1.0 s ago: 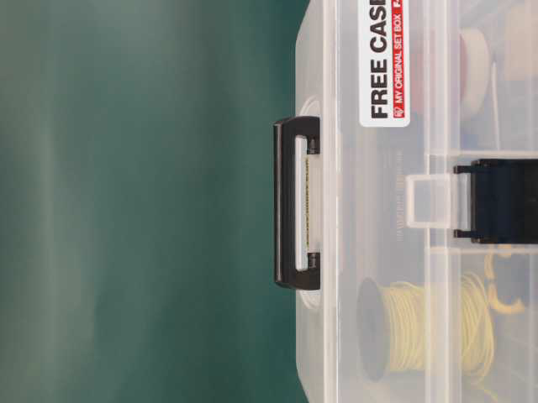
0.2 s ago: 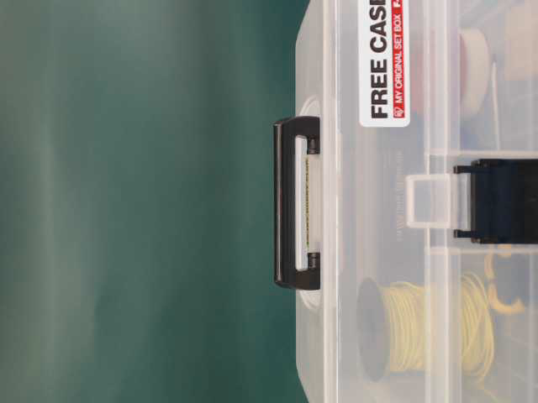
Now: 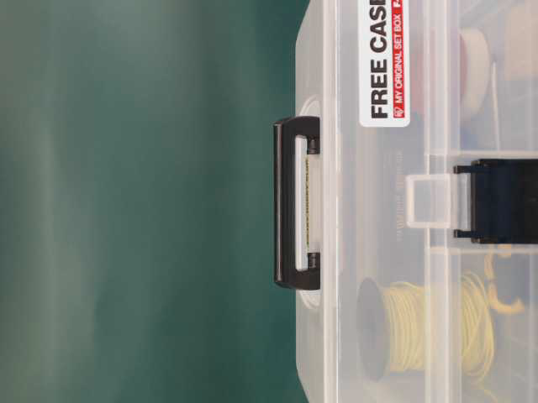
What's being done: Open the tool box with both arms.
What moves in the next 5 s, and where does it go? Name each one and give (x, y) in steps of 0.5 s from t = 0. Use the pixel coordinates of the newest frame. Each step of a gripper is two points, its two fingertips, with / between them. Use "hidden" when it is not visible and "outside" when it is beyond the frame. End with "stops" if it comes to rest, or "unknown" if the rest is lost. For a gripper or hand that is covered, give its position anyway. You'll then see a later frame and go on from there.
translucent tool box lid with black handle: (363, 200) (363, 200) (363, 200) (361, 199) (346, 198) (308, 197) (286, 198) (272, 199) (268, 200) (283, 202) (298, 203)

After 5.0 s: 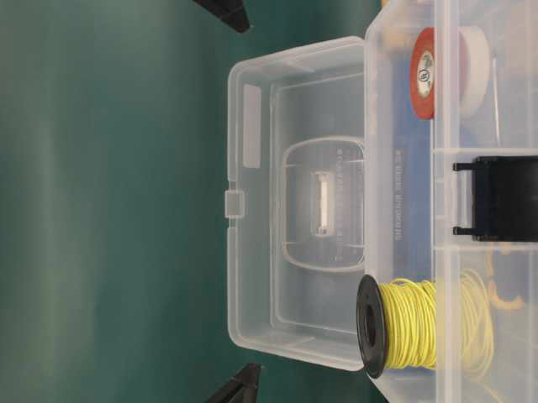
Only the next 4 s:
right gripper: (250, 364)/(260, 367) outside outside outside (266, 401)/(272, 401) outside outside outside outside

